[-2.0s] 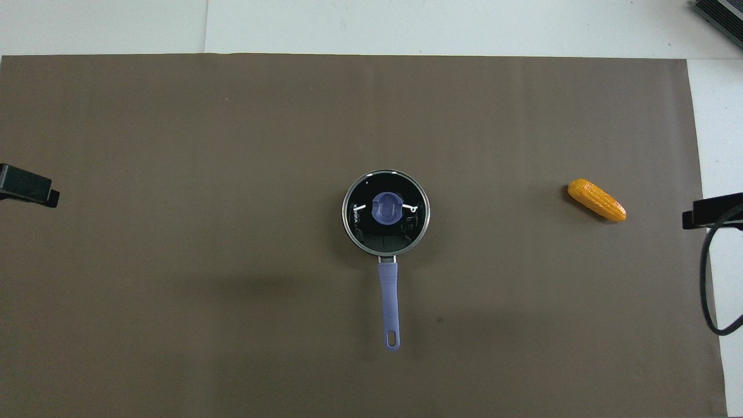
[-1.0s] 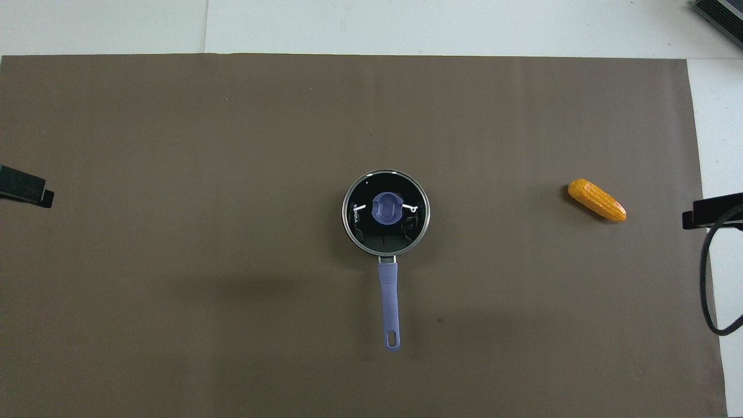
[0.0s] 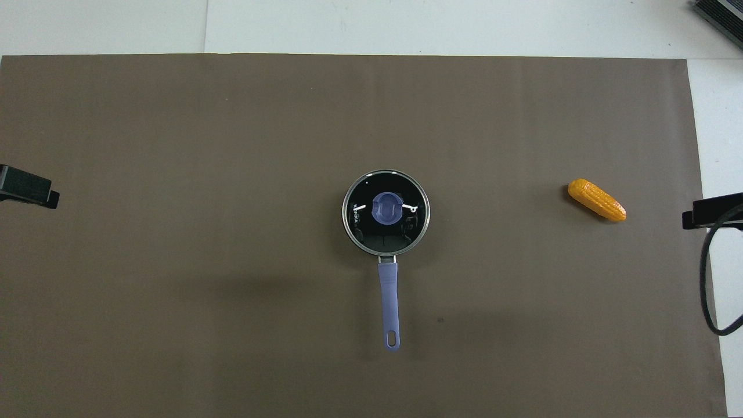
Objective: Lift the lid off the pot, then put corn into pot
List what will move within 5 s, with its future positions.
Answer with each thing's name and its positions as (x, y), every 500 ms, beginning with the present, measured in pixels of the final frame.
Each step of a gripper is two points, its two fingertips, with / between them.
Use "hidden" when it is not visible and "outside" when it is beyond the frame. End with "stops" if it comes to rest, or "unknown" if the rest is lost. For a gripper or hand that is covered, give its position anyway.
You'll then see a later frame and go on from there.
glass lid with blue knob: (385, 212) (385, 212) (385, 212) (385, 212) (385, 212) (385, 212) (385, 212) (385, 212) (385, 211) (386, 207) (370, 193)
robot's left gripper: (49, 200)/outside (103, 207)/(37, 201) (200, 198)/(138, 199) (275, 192)/(218, 200) (338, 201)/(286, 208) (392, 213)/(345, 220) (418, 210)/(373, 217) (411, 211)/(368, 217) (402, 209)/(370, 215) (402, 209)/(373, 214) (392, 189)/(361, 196)
robot's right gripper: outside/(688, 219) outside/(688, 219) outside/(686, 215) outside/(691, 214) (702, 195)/(643, 191) (682, 182)/(633, 189) (648, 175)/(609, 194) (625, 185)/(595, 211) (621, 185)/(595, 213) (609, 184)/(583, 210) (600, 189)/(589, 199)

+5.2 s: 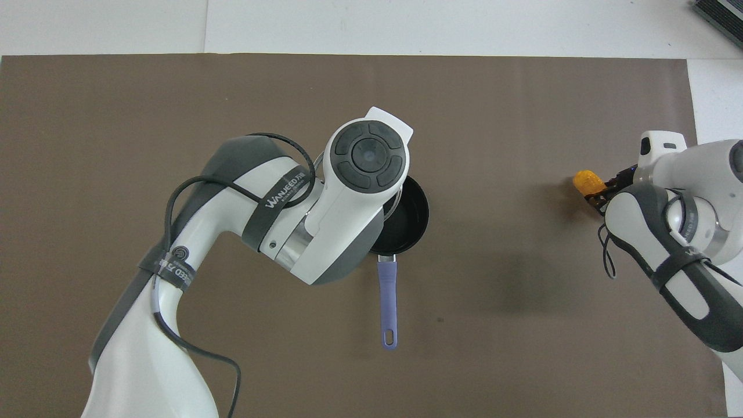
glass lid with blue knob: (359, 186) (297, 170) (226, 176) (171, 186) (145, 207) (142, 225) (136, 229) stops
yellow corn cob: (601, 193) (613, 158) (587, 142) (517, 151) (450, 171) (402, 193) (385, 206) hidden hidden hidden hidden
robot's left gripper: (371, 182)/(341, 190) (304, 160)/(275, 169) (229, 169)/(200, 178) (175, 179)/(145, 187) (152, 201)/(124, 209) (147, 224)/(119, 231) (142, 222)/(97, 231) (151, 201)/(105, 208) (165, 186)/(117, 191) (150, 169)/(99, 177) (136, 175)/(81, 182)
robot's right gripper: (601, 186)/(590, 196) (616, 147)/(602, 156) (594, 134)/(577, 140) (520, 149)/(501, 152) (458, 164)/(439, 164) (414, 176)/(396, 175) (393, 189)/(376, 189) (395, 195)/(378, 196) (392, 203)/(375, 203) (394, 205)/(377, 206) (407, 203)/(366, 205)

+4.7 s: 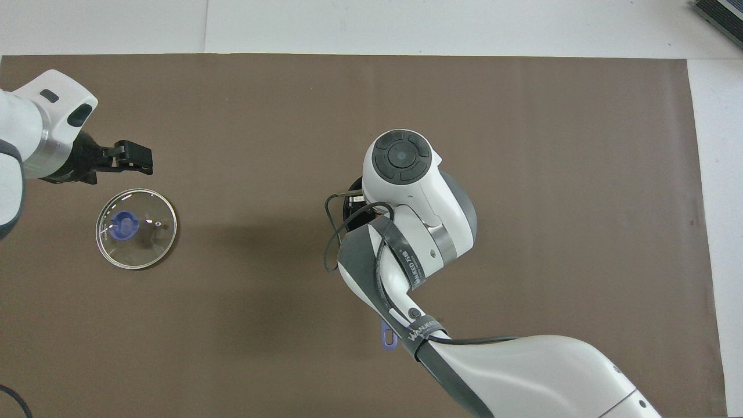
robot's left gripper: (146, 167)/(94, 177) (124, 179)/(66, 183) (115, 181)/(56, 184) (105, 189)/(44, 193) (89, 187)/(25, 191) stops
robot's right gripper: (398, 205)/(374, 206) (410, 199)/(367, 201) (465, 160)/(416, 158) (553, 146)/(496, 143) (633, 176)/(568, 175) (712, 194)/(643, 189) outside/(691, 196) outside/(684, 207) outside/(681, 216) stops

